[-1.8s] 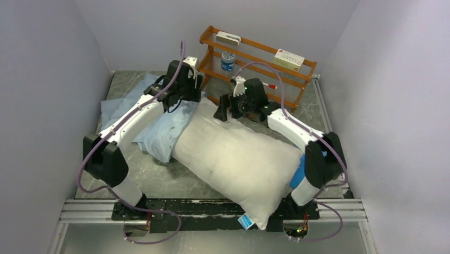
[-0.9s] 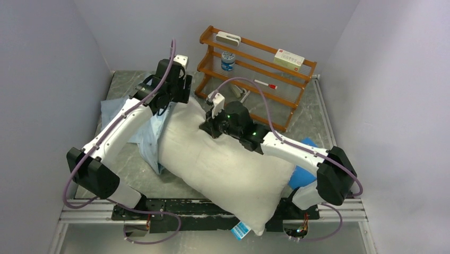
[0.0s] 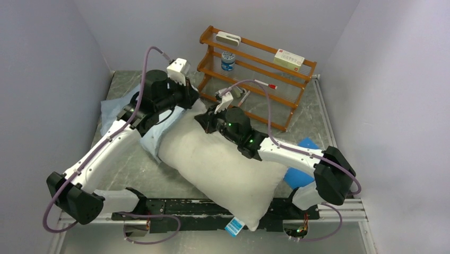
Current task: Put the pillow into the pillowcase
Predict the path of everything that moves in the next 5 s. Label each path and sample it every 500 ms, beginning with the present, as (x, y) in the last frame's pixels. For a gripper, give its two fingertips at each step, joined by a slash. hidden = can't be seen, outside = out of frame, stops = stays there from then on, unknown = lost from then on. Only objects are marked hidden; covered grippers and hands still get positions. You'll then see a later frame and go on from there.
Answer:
white pillow: (217, 161) (221, 160) (223, 154) (224, 153) (225, 153) (223, 151) (219, 141) (217, 136) stops
light blue pillowcase: (146, 116) (151, 111) (161, 110) (162, 109) (162, 107) (161, 106) (154, 101) (153, 99) (151, 101) stops
robot's left gripper: (201, 95)/(201, 95) (201, 102)/(212, 105) (153, 97)/(172, 94) (140, 118)/(157, 110) (140, 125)/(155, 117) (144, 127)/(156, 122) (143, 114)/(156, 111) (146, 116)/(160, 114) (149, 110)/(165, 110) (159, 110)/(165, 110) (176, 104)/(177, 104)
robot's right gripper: (197, 116)/(197, 116) (207, 108)/(216, 107) (200, 118)/(217, 107) (184, 144)/(197, 125) (184, 152)/(192, 134) (185, 138)/(186, 138) (188, 109)/(188, 109) (188, 105)/(188, 105) stops

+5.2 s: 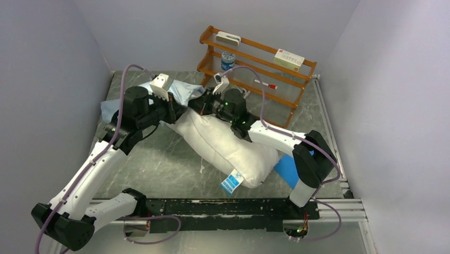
white pillow: (218, 138) (219, 140) (216, 152) (211, 161) (208, 164) (207, 166) (208, 166) (211, 164) (214, 160) stops
light blue pillowcase: (152, 103) (158, 105) (157, 119) (153, 127) (149, 126) (147, 126) (150, 125) (156, 121) (162, 117) (168, 116) (170, 116)
robot's left gripper: (187, 109)/(187, 109) (199, 114)/(199, 114) (177, 96)/(187, 100) (174, 102)/(189, 106) (176, 106)/(191, 112) (185, 110)/(195, 115) (203, 111)/(203, 111) (223, 118)/(223, 118) (211, 117)/(220, 122) (176, 106)/(196, 110) (165, 118)/(184, 117)
robot's right gripper: (187, 102)/(187, 102) (194, 97)/(194, 97) (188, 131)/(194, 125) (211, 123)/(224, 114) (213, 129)/(224, 123) (208, 136)/(213, 133) (207, 134)/(207, 134) (211, 121)/(211, 121) (210, 116)/(220, 115) (210, 124)/(226, 116) (194, 147)/(209, 132)

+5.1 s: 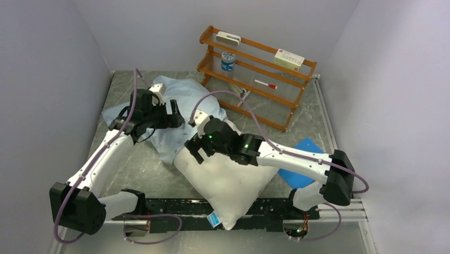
white pillow: (215, 157) (213, 154) (210, 151) (206, 136) (207, 129) (207, 127) (207, 125) (206, 123) (206, 121) stops
light blue pillowcase: (170, 116) (169, 114) (167, 112) (162, 105) (160, 103) (160, 101) (159, 99) (158, 98) (158, 95) (160, 96) (162, 96)
robot's left gripper: (166, 121)/(184, 120) (166, 122)/(184, 121) (158, 110)/(176, 111) (136, 78)/(153, 78) (161, 120)/(165, 120) (158, 122)/(165, 123) (165, 130)/(173, 130) (166, 120)/(171, 120) (180, 123)/(181, 123) (196, 139)/(197, 139) (201, 139)/(202, 139)
robot's right gripper: (191, 152)/(206, 135) (190, 158)/(203, 141) (194, 144)/(194, 144) (197, 107)/(197, 107) (217, 107)/(217, 107) (219, 100)/(219, 100) (220, 98)/(220, 98) (220, 97)/(220, 98) (221, 96)/(221, 96) stops

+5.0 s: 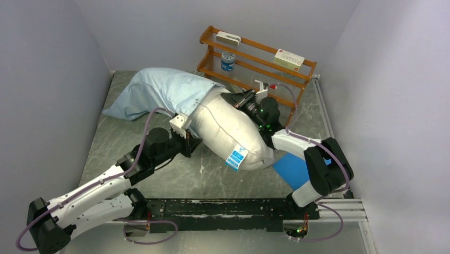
white pillow: (209, 119) (208, 124) (206, 143) (204, 154) stops
light blue pillowcase: (162, 96) (158, 103) (156, 117) (155, 124) (154, 123) (153, 123) (154, 123) (156, 124) (157, 125) (162, 126) (165, 126)
robot's left gripper: (202, 140)/(202, 140) (208, 150)/(209, 151) (197, 131)/(205, 143) (178, 106)/(199, 115) (188, 113)/(206, 123) (194, 114)/(206, 123) (202, 113)/(202, 113) (221, 115)/(221, 115) (231, 122)/(234, 124) (205, 104)/(216, 107) (177, 121)/(190, 122)
robot's right gripper: (222, 94)/(222, 94) (216, 93)/(216, 93) (202, 110)/(205, 108) (211, 118)/(225, 109) (233, 131)/(248, 132) (245, 150)/(258, 158) (239, 155)/(251, 163) (229, 148)/(237, 153) (228, 141)/(237, 146) (230, 139)/(242, 139) (207, 140)/(220, 129)

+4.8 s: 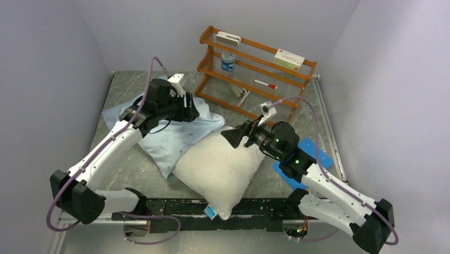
white pillow: (201, 154) (200, 154) (200, 154) (198, 149) (191, 130) (188, 117) (188, 113) (189, 112) (191, 112) (190, 114) (189, 120)
light blue pillowcase: (165, 126) (165, 126) (165, 126) (164, 125) (156, 107) (153, 94) (153, 90) (153, 90) (154, 92) (155, 99) (154, 104)
robot's left gripper: (187, 112)/(199, 114) (179, 127)/(190, 127) (169, 107)/(182, 106) (145, 117)/(159, 115) (148, 115)/(161, 116) (149, 124)/(161, 123) (154, 124)/(167, 124) (167, 117)/(167, 117) (186, 124)/(186, 124) (196, 136)/(196, 136) (197, 141)/(197, 142)
robot's right gripper: (222, 132)/(235, 126) (190, 156)/(203, 139) (185, 165)/(197, 145) (188, 150)/(188, 150) (185, 116)/(186, 116) (198, 96)/(198, 96) (200, 96)/(200, 96) (199, 95)/(199, 95) (196, 90)/(196, 90) (192, 91)/(192, 91) (189, 92)/(189, 92)

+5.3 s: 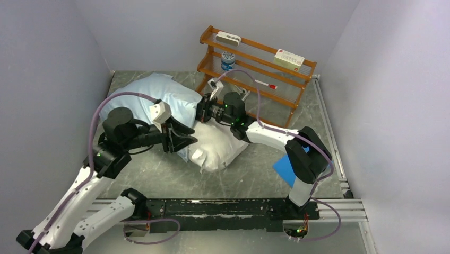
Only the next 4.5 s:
white pillow: (188, 124) (186, 138) (180, 142) (179, 142) (177, 142) (177, 142) (174, 141) (172, 137) stops
light blue pillowcase: (154, 108) (154, 119) (153, 122) (151, 122) (149, 121) (149, 121) (150, 120) (148, 118) stops
robot's left gripper: (195, 132)/(197, 139) (177, 112)/(186, 120) (170, 109)/(186, 117) (179, 115)/(193, 124) (185, 122)/(198, 133) (191, 127)/(193, 129) (211, 134)/(211, 135) (218, 139)/(218, 140) (261, 118)/(261, 118) (215, 128)/(228, 138)
robot's right gripper: (186, 110)/(186, 110) (194, 127)/(201, 123) (214, 139)/(229, 138) (227, 142)/(243, 150) (226, 148)/(240, 157) (224, 151)/(238, 160) (216, 152)/(225, 159) (208, 140)/(214, 145) (220, 125)/(224, 130) (231, 141)/(241, 148)

